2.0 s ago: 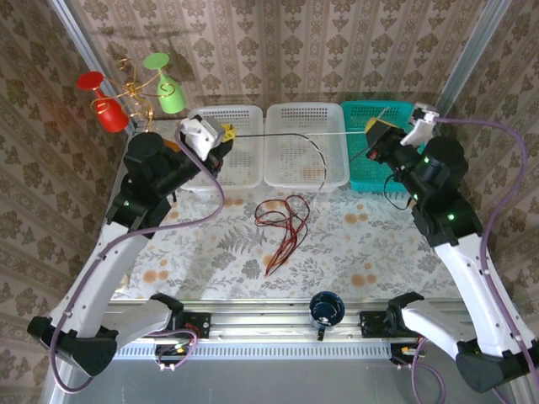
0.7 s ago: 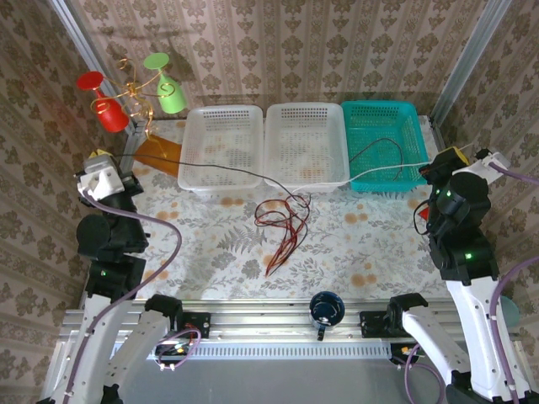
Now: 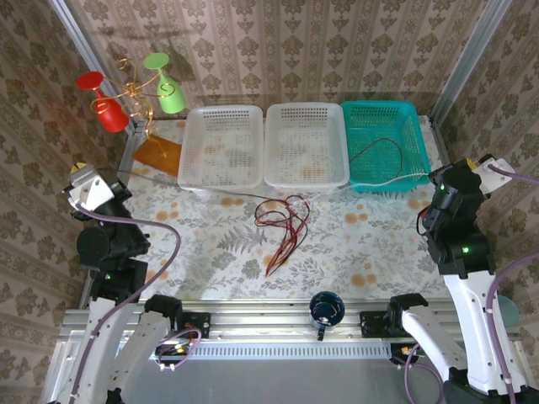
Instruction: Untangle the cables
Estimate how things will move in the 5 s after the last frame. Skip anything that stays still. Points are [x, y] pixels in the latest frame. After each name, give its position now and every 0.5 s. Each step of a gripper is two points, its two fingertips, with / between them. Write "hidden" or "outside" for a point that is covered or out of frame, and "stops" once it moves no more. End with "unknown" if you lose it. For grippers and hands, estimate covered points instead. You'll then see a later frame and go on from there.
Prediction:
black cable: [190, 187] [189, 198] [188, 209] [190, 217] [203, 214] [212, 213] [214, 212] [216, 211] [216, 211] [219, 209] [223, 189]
white cable: [403, 178] hidden hidden hidden hidden [335, 108] [323, 105] [313, 115] [304, 145] [297, 163] [294, 166]
robot's left gripper: [79, 166]/[79, 165] [82, 175]/[83, 174] [79, 198]/[79, 197] [115, 184]/[115, 184] [157, 171]/[157, 171] [175, 176]/[175, 176] [176, 175]/[176, 175] [176, 174]/[176, 174] [179, 175]/[179, 175] [187, 175]/[187, 175] [169, 138]/[170, 138]
robot's right gripper: [469, 163]/[470, 163] [487, 172]/[488, 173] [507, 188]/[508, 189] [470, 172]/[471, 173] [411, 64]/[411, 65] [346, 22]/[347, 22] [322, 40]/[323, 41] outside [312, 125]/[313, 125] [305, 150]/[316, 150] [300, 118]/[329, 121]

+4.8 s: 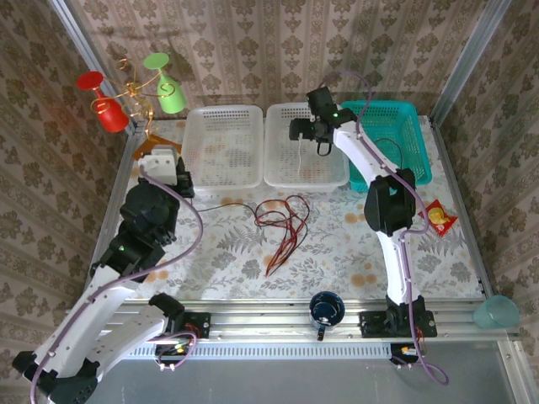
black cable: [221, 206] [226, 164] [231, 121] [220, 112] [216, 137] [222, 161] stops
robot's left gripper: [174, 154]/[174, 154] [163, 101]/[163, 101] [190, 9]/[191, 9] outside [230, 100]/[230, 100] [227, 150]/[227, 150] [233, 165]/[236, 165] [216, 131]/[235, 133] [206, 147]/[227, 149] [204, 162]/[224, 163] [203, 161]/[224, 163]
robot's right gripper: [297, 132]/[324, 134] [311, 107]/[339, 115] [321, 122]/[347, 131] [338, 119]/[364, 130] [336, 125]/[361, 136] [320, 142]/[345, 149] [311, 151]/[335, 156] [291, 157]/[310, 157] [254, 164]/[270, 157] [255, 165]/[268, 158] [267, 159]/[268, 159]

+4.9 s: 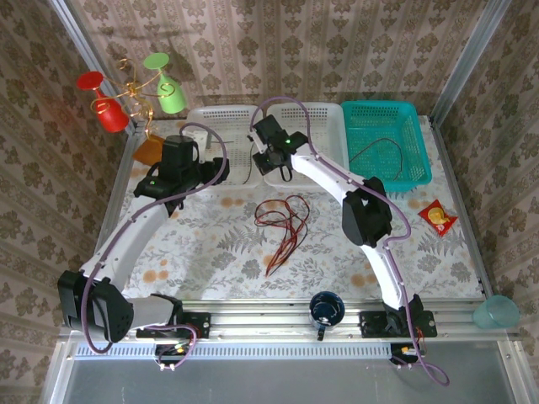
red cable: [286, 221] [286, 221] [286, 221] [286, 221] [286, 221] [284, 219] [279, 209] [278, 194] [282, 168] [286, 157] [289, 160]
black cable: [288, 222] [288, 222] [288, 222] [288, 222] [288, 222] [285, 219] [280, 209] [278, 195] [281, 170] [284, 159] [287, 162]
robot's left gripper: [203, 161]/[224, 163] [205, 162]/[226, 164] [213, 170]/[234, 173] [213, 178]/[234, 182] [218, 210]/[238, 214] [218, 214]/[238, 219] [217, 206]/[238, 212] [219, 197]/[239, 206] [228, 196]/[246, 206] [232, 195]/[249, 205] [245, 189]/[260, 203]
robot's right gripper: [265, 160]/[266, 160] [294, 148]/[294, 148] [290, 162]/[298, 161] [295, 145]/[314, 144] [291, 228]/[307, 222] [280, 221]/[287, 218] [281, 202]/[282, 202] [289, 171]/[290, 170] [292, 165]/[292, 164] [303, 129]/[304, 129] [307, 136]/[308, 136]

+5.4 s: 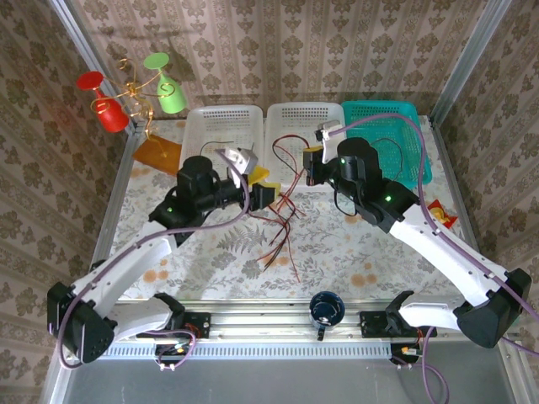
red cable: [291, 162] [288, 164] [285, 166] [286, 169] [293, 183] [289, 185] [285, 182] [284, 183] [289, 197] stops
black cable: [289, 164] [286, 166] [284, 168] [283, 170] [287, 182] [284, 183] [281, 180] [280, 181] [285, 196] stops
robot's left gripper: [269, 174]/[280, 186] [280, 175]/[286, 184] [283, 184]/[288, 189] [286, 188]/[286, 188] [286, 189]/[286, 189] [285, 187]/[285, 187] [287, 177]/[287, 177] [287, 176]/[287, 176] [278, 172]/[282, 175] [275, 183]/[281, 188] [277, 199]/[281, 202]
robot's right gripper: [305, 151]/[306, 151] [299, 159]/[300, 159] [295, 157]/[296, 156] [295, 156]/[295, 156] [302, 165]/[317, 167] [303, 183]/[310, 188] [287, 199]/[293, 199] [272, 195]/[273, 195] [280, 198]/[281, 198] stops

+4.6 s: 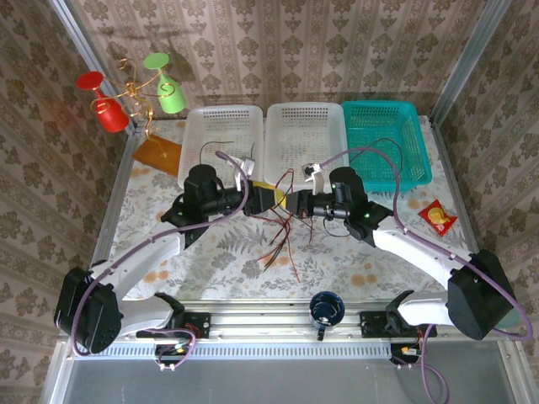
red cable: [290, 199] [289, 195] [288, 195] [288, 183] [288, 172] [365, 165] [484, 190] [374, 157] [379, 161] [364, 146] [363, 137]
black cable: [285, 198] [284, 194] [283, 194] [260, 182] [237, 170] [182, 178] [123, 164] [193, 126] [198, 114] [208, 148] [223, 158]
robot's left gripper: [275, 189]/[281, 193] [277, 199]/[282, 203] [279, 199]/[280, 200] [251, 176]/[252, 176] [182, 170]/[182, 170] [118, 190]/[118, 190] [130, 177]/[130, 177] [160, 131]/[161, 131] [178, 95]/[179, 95] [207, 120]/[207, 120] [230, 173]/[230, 173]
robot's right gripper: [281, 200]/[282, 200] [280, 197]/[281, 196] [280, 197]/[280, 197] [293, 195]/[293, 195] [344, 182]/[345, 182] [423, 182]/[425, 182] [441, 189]/[442, 190] [420, 171]/[421, 172] [395, 159]/[397, 159] [396, 148]/[397, 148] [400, 135]/[401, 135]

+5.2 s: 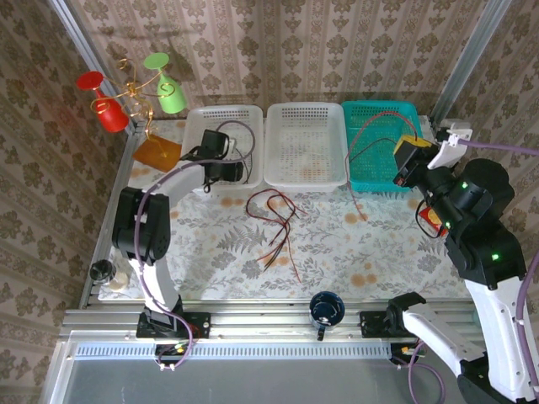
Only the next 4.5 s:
red cable: [364, 135] [370, 122] [376, 102] [372, 116] [372, 141] [376, 148] [380, 150] stops
robot's left gripper: [223, 168]/[237, 171] [218, 143]/[240, 149] [243, 172]/[264, 182] [230, 197]/[252, 205] [236, 205]/[257, 212] [237, 206]/[258, 214] [241, 209]/[261, 217] [239, 217]/[258, 222] [235, 218]/[254, 222] [232, 216]/[251, 219]
robot's right gripper: [402, 137]/[403, 137] [403, 117]/[405, 118] [410, 72]/[411, 72] [416, 93]/[418, 93] [384, 165]/[385, 165] [384, 148]/[410, 155] [364, 171]/[388, 179] [304, 231]/[322, 234] [284, 252]/[294, 253] [284, 233]/[285, 233]

